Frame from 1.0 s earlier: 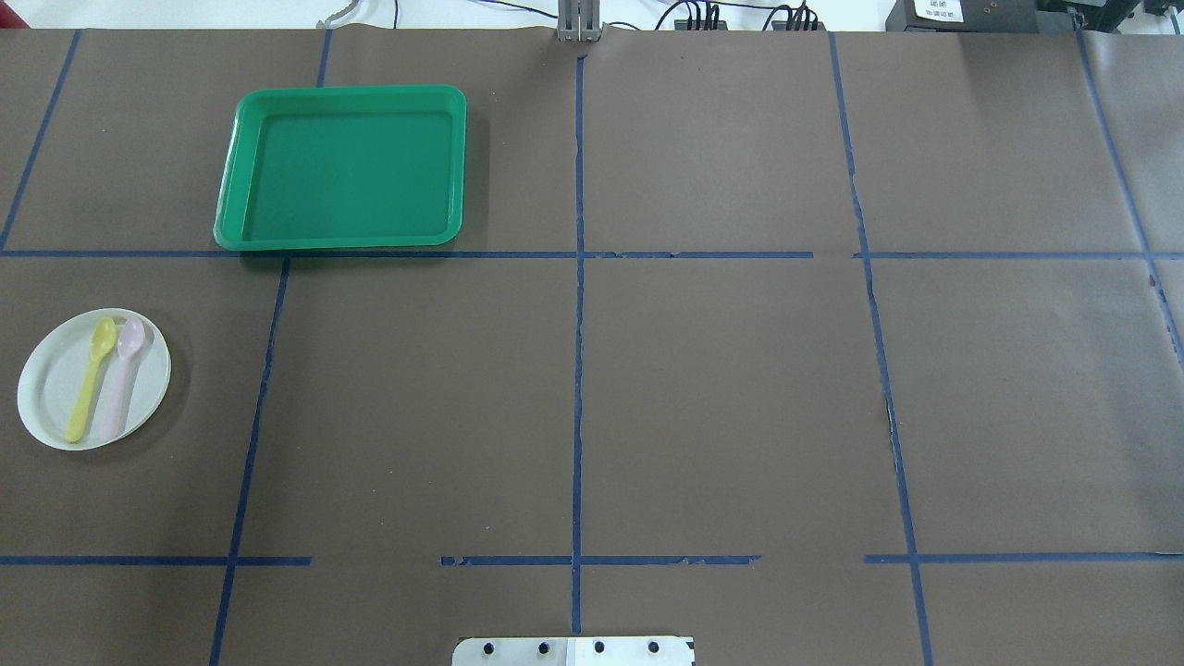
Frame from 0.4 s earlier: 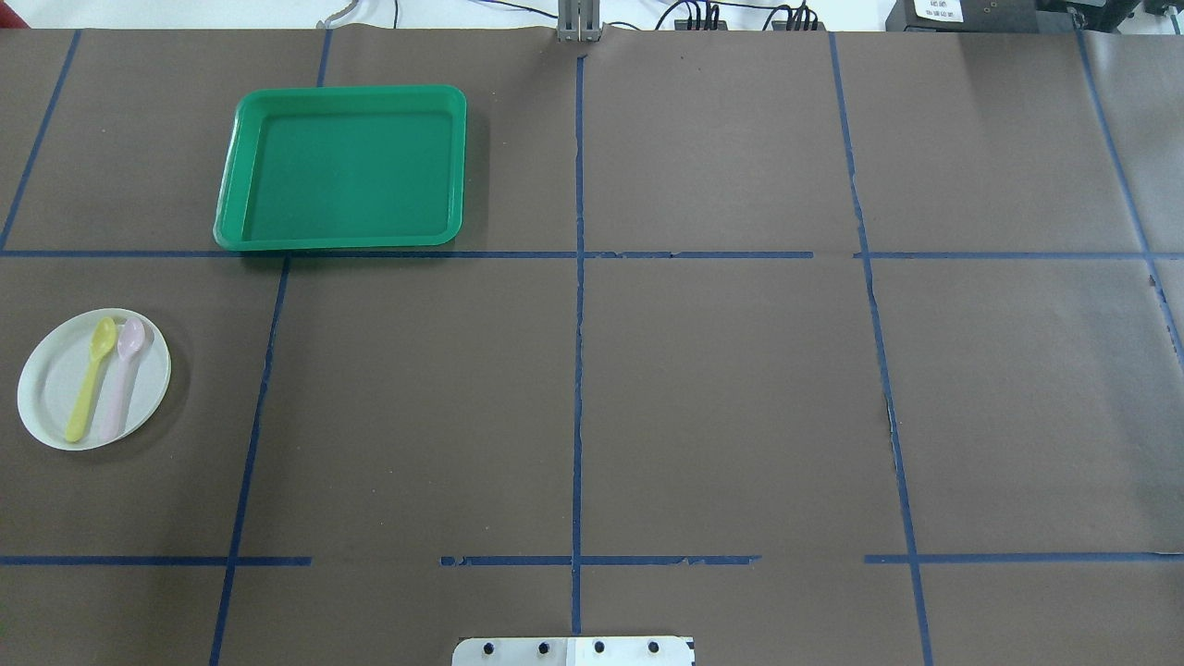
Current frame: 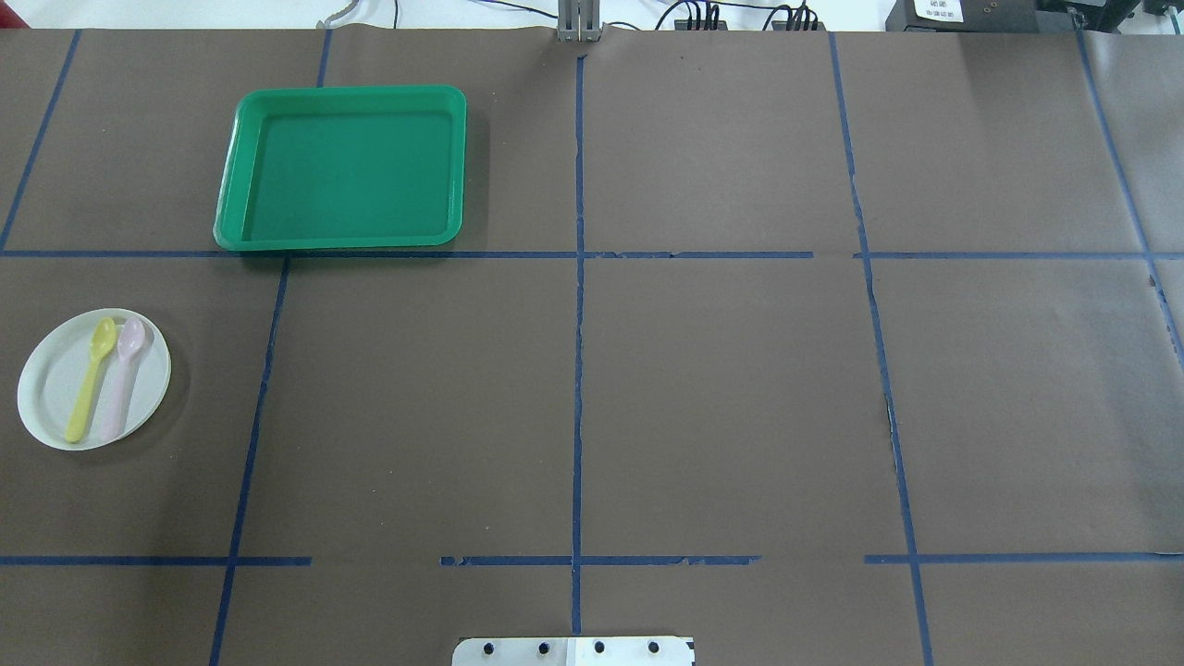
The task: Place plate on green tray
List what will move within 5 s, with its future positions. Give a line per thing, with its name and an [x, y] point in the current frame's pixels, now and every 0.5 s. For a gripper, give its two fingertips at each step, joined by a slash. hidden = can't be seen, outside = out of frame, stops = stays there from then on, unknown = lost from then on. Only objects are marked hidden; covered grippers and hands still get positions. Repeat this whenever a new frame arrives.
white plate: [94, 379] [94, 379] [94, 379] [94, 379] [96, 379] [98, 363] [98, 331] [148, 240] [222, 163] [289, 166] [331, 158]
yellow spoon: [91, 376] [91, 376] [91, 376] [91, 376] [93, 376] [95, 360] [96, 329] [146, 240] [218, 163] [286, 167] [328, 159]
pink spoon: [122, 376] [122, 376] [122, 376] [122, 376] [125, 376] [129, 359] [131, 327] [180, 236] [250, 160] [316, 164] [356, 155]
black robot gripper: outside outside [14, 343]/[5, 357] [42, 357]/[31, 371] [46, 369]/[40, 378] [38, 359]/[36, 364] [32, 329]/[31, 334] [82, 240]/[80, 247] [156, 163]/[154, 170] [227, 164]/[225, 172] [270, 158]/[268, 164]

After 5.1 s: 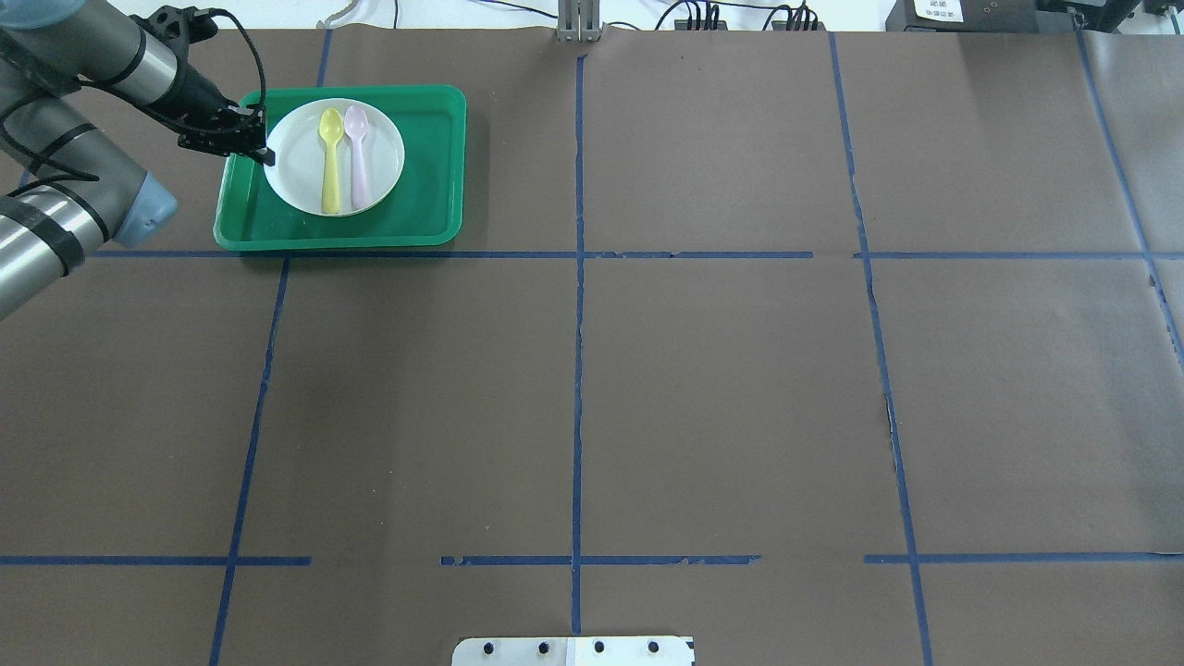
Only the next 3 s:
white plate: [335, 157] [351, 172] stops
yellow spoon: [331, 157] [348, 172] stops
pink spoon: [359, 154] [375, 168] stops
black robot gripper: [274, 157]/[272, 163] [292, 169]/[290, 176] [246, 137]/[197, 159] [69, 141]/[21, 145] outside outside outside

